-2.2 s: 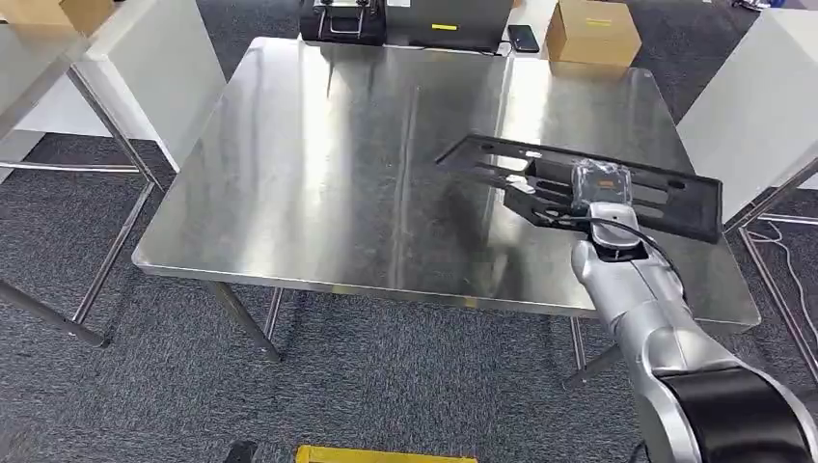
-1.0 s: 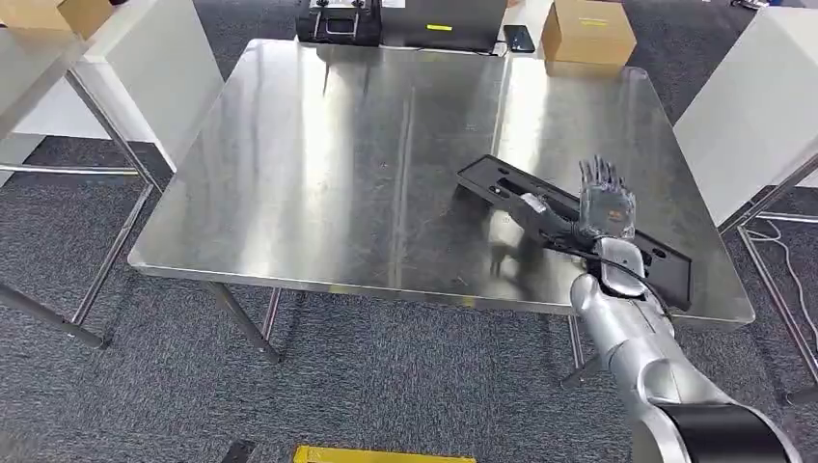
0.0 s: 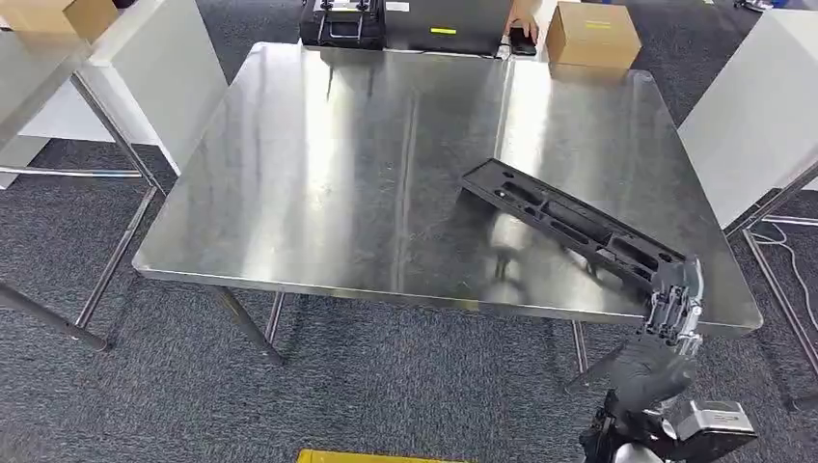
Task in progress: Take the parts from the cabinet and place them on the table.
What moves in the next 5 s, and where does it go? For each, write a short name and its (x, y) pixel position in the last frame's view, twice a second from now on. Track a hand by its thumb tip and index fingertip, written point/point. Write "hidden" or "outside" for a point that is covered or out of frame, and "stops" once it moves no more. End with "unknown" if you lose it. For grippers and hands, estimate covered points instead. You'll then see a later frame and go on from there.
long black plastic panel: (580, 233) (566, 228) (565, 221) (572, 204) (560, 178) (548, 152) (544, 131) (541, 106) (538, 81) (534, 62) (539, 44)
right robot hand: (643, 302)/(689, 260) (633, 305)/(675, 260) (601, 293)/(632, 254) (560, 282)/(578, 254) (558, 305)/(576, 277) (556, 327)/(574, 301) outside outside (505, 455)/(514, 437) outside outside
seated person's hand: (507, 33)/(527, 36) (497, 36)/(518, 37) (497, 32)/(521, 37) (506, 22)/(530, 32) (501, 15)/(522, 22) (497, 9)/(514, 13) (496, 4)/(515, 8) outside outside outside outside

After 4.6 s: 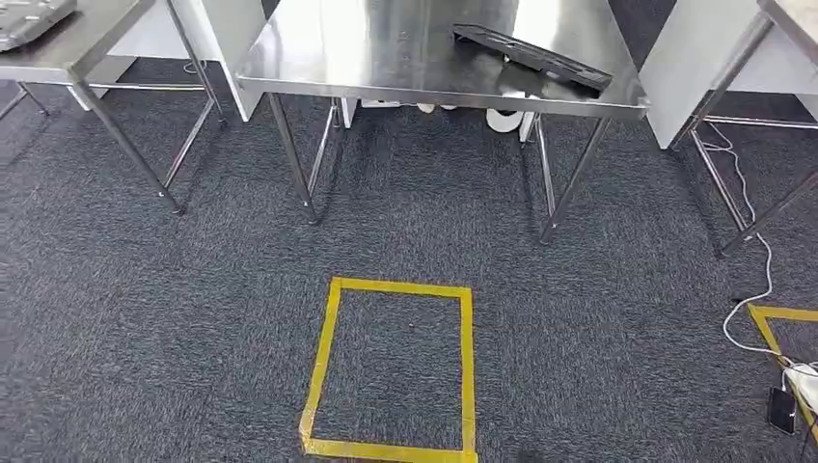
long black plastic panel: (533, 59) (540, 41) (540, 28) (534, 20) (531, 8) (515, 6) (460, 3) (380, 1) (292, 1) (198, 3) (102, 25)
human hand on the left: outside outside outside outside outside outside outside outside (697, 207)/(721, 220) (635, 179)/(657, 188) (558, 148)/(578, 156)
human hand on the right: outside outside outside outside outside outside outside outside outside (798, 307)/(812, 318) (725, 255)/(737, 264)

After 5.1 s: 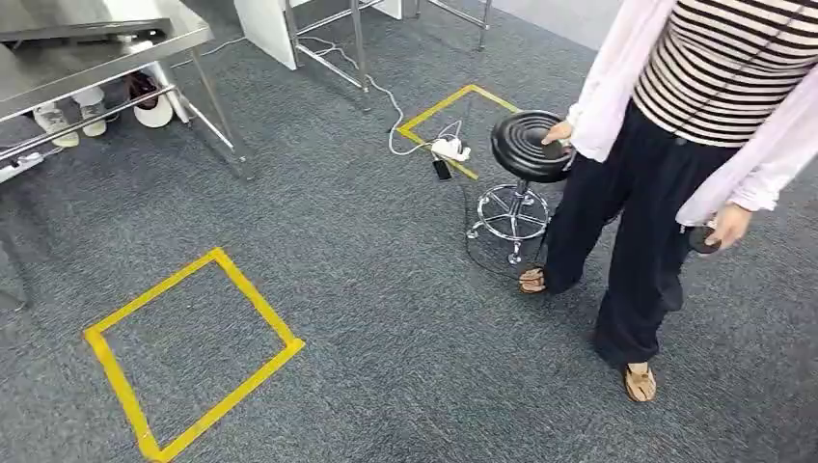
human hand on the left: (542, 142)/(562, 150) (476, 131)/(495, 137) (410, 120)/(427, 124) (335, 125)/(350, 125) (278, 131)/(293, 129) (197, 153)/(212, 147) (123, 181)/(140, 173) (67, 208)/(83, 198) outside outside outside
human hand on the right: (707, 242)/(718, 251) (634, 205)/(644, 213) (561, 169)/(570, 175) (487, 153)/(494, 159) (434, 142)/(441, 147) (359, 143)/(367, 148) (295, 148)/(305, 153) (217, 171)/(228, 177) (145, 201)/(158, 205) (87, 225)/(102, 226) outside

